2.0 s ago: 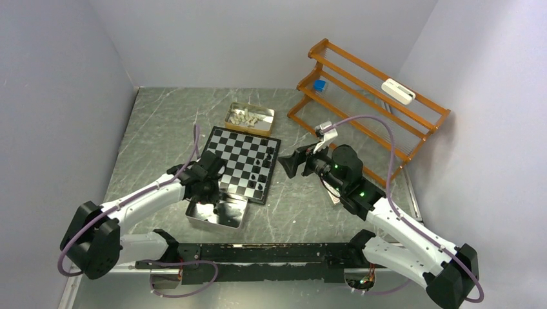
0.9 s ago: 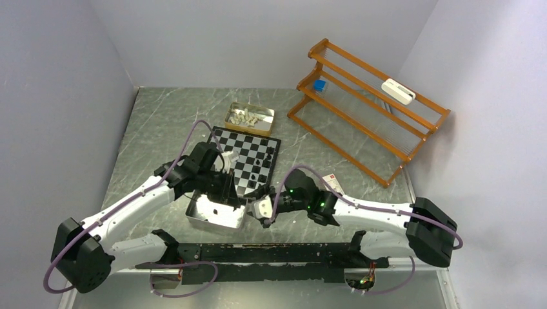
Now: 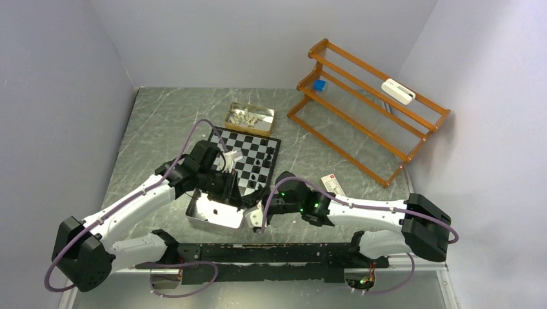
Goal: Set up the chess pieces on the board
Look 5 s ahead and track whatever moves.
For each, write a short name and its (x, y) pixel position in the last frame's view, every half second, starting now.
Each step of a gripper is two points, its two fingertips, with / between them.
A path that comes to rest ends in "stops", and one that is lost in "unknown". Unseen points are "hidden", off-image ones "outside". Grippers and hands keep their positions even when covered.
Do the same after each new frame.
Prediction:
black chess piece: (242, 202) (242, 191) (240, 185) (242, 184) (243, 182) (243, 181) hidden hidden hidden hidden (268, 168)
robot's left gripper: (243, 206)/(245, 207) (235, 186)/(243, 188) (231, 181)/(240, 182) (237, 184)/(243, 184) (239, 182)/(244, 182) (241, 180)/(244, 180) (242, 164)/(245, 165) (262, 161)/(265, 162) (264, 167)/(266, 168) stops
robot's right gripper: (243, 204)/(241, 200) (241, 196)/(241, 191) (242, 188)/(243, 183) (244, 183)/(246, 178) (244, 182)/(247, 177) (244, 185)/(249, 174) (262, 189)/(278, 165) (282, 185)/(301, 165) (287, 184)/(308, 165) stops

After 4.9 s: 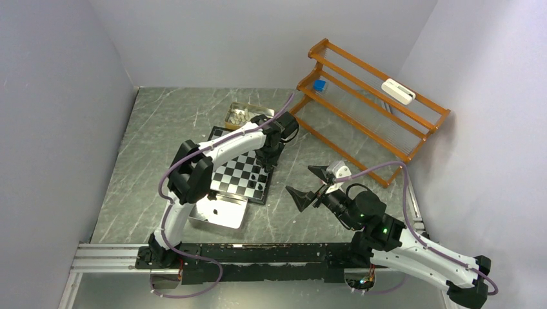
robot's left gripper: (266, 169)/(269, 170) (266, 168)/(268, 170) (265, 170)/(268, 171) (264, 169)/(269, 171) (264, 165)/(271, 168) (246, 155)/(255, 158) (206, 191)/(213, 191) (211, 206)/(217, 205) (213, 209)/(218, 209) stops
robot's right gripper: (287, 185)/(308, 166) (287, 185)/(307, 166) (287, 185)/(307, 166) (287, 185)/(307, 166) (287, 185)/(307, 166) (288, 178)/(310, 166) (289, 176)/(312, 167) stops

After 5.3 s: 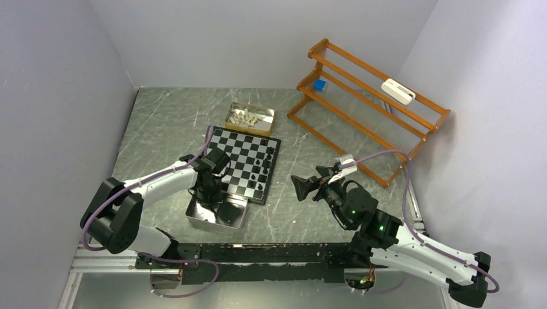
black chess pawn: (215, 212) (216, 196) (237, 182) (251, 187) (251, 189) stops
robot's left gripper: (214, 210)/(217, 210) (216, 196)/(218, 196) (237, 182)/(239, 182) (251, 188)/(252, 188) (253, 189)/(254, 190) (252, 190)/(253, 190) (250, 192)/(252, 192) (250, 192)/(252, 193) (248, 191)/(252, 192) (250, 179)/(255, 180) (225, 184)/(231, 184)

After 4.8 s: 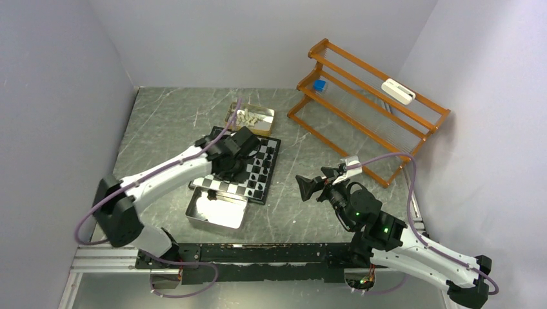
robot's left gripper: (235, 180)/(241, 181) (205, 194)/(211, 194) (207, 195)/(212, 194) (206, 196)/(211, 195) (206, 198)/(211, 196) (205, 195)/(211, 194) (206, 197)/(210, 196) (208, 199)/(213, 198) (205, 194)/(211, 193) stops

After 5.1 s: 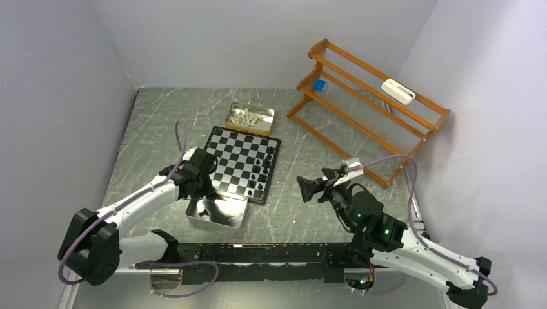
robot's right gripper: (298, 176)/(322, 168) (299, 175)/(323, 167) (300, 175)/(323, 167) (299, 176)/(323, 167) (299, 176)/(323, 168) (299, 176)/(323, 168) (300, 175)/(323, 167) (300, 175)/(323, 167) (299, 176)/(323, 167) (298, 176)/(321, 168) (280, 181)/(298, 173)

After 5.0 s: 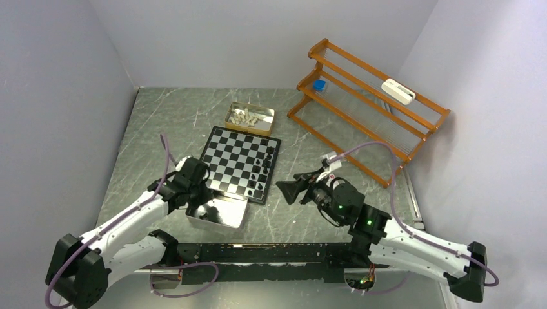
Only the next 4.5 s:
black chess piece: (211, 195) (220, 184) (226, 184) (227, 183) (228, 182) (239, 175) (270, 146) hidden (274, 142) (274, 143)
robot's left gripper: (209, 199)/(212, 197) (216, 182)/(218, 180) (221, 182)/(223, 180) (223, 181)/(225, 179) (224, 180)/(226, 178) (220, 185)/(233, 173) (216, 167)/(236, 168) (210, 161)/(229, 176) (207, 159)/(227, 175) (206, 158)/(226, 174)
robot's right gripper: (278, 181)/(294, 174) (246, 190)/(257, 184) (224, 192)/(234, 184) (221, 187)/(230, 180) (226, 182)/(228, 181) (235, 178)/(237, 176) (269, 138)/(271, 137) (267, 134)/(269, 133) (272, 141)/(274, 140) (271, 139)/(273, 138)

